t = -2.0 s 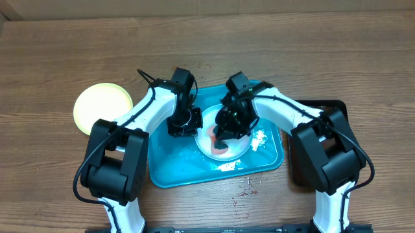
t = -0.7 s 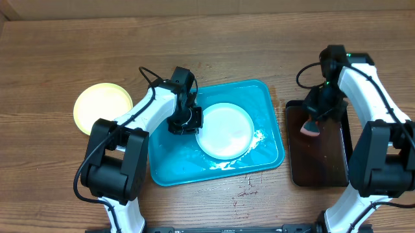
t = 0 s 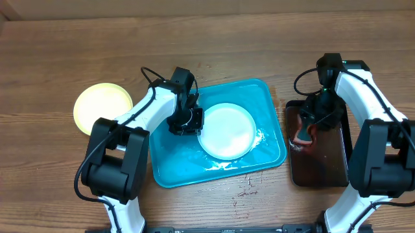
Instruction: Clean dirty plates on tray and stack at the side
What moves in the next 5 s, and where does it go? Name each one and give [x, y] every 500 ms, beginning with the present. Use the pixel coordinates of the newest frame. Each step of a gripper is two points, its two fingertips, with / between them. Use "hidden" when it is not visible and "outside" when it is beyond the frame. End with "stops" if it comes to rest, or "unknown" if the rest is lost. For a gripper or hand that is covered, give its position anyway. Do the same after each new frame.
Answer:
light blue plate: [227, 131] [226, 133] [209, 118] [192, 99] [174, 79] [169, 75] [165, 71] [164, 71] [170, 78] [168, 91] [158, 102]
robot's left gripper: [199, 134]/[199, 134] [197, 133]/[198, 133] [183, 114]/[183, 114] [166, 109]/[166, 109] [156, 92]/[156, 92] [152, 75]/[153, 75] [154, 68]/[154, 69] [154, 67]/[154, 68] [158, 80]/[158, 80] [167, 99]/[167, 99] [130, 115]/[130, 114]
robot's right gripper: [308, 125]/[322, 132] [300, 122]/[330, 136] [300, 120]/[329, 133] [300, 116]/[328, 130] stops

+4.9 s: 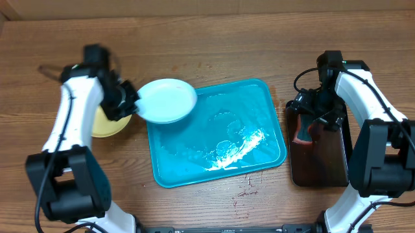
light blue plate: [166, 101] [128, 106] [101, 113] [103, 110] [105, 107] stops
robot's left gripper: [136, 110]/[136, 110] [105, 126]/[105, 126] [82, 135]/[82, 135] [86, 131]/[95, 120] [85, 141]/[104, 117] [72, 98]/[104, 80] [108, 94]/[144, 86] [144, 112]/[187, 120] [124, 101]/[170, 99] [92, 57]/[141, 46] [81, 80]/[138, 92]

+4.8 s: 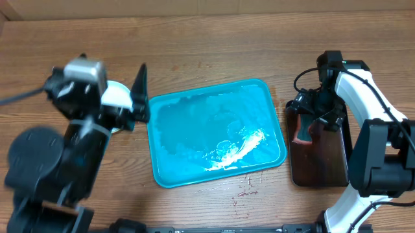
robot's left gripper: [89, 56]/[144, 64] [78, 109]/[133, 119] [91, 127]/[136, 130] [104, 126]/[142, 128] [114, 129]/[148, 129] [115, 140]/[145, 134] stops
robot's right gripper: [300, 116]/[328, 130] [300, 116]/[328, 130] [300, 116]/[328, 130] [300, 116]/[328, 130] [300, 116]/[328, 130] [300, 116]/[328, 130] [300, 116]/[328, 130] [300, 116]/[328, 130] [299, 99]/[327, 113] [321, 53]/[350, 71] [373, 31]/outside

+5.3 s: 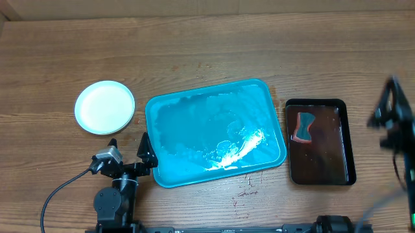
robot's right gripper: [390, 86]/outside [403, 172]/outside [363, 166]/outside [336, 137]/[381, 134] [310, 127]/[348, 120] [304, 129]/[340, 122] [294, 134]/[327, 127] stops

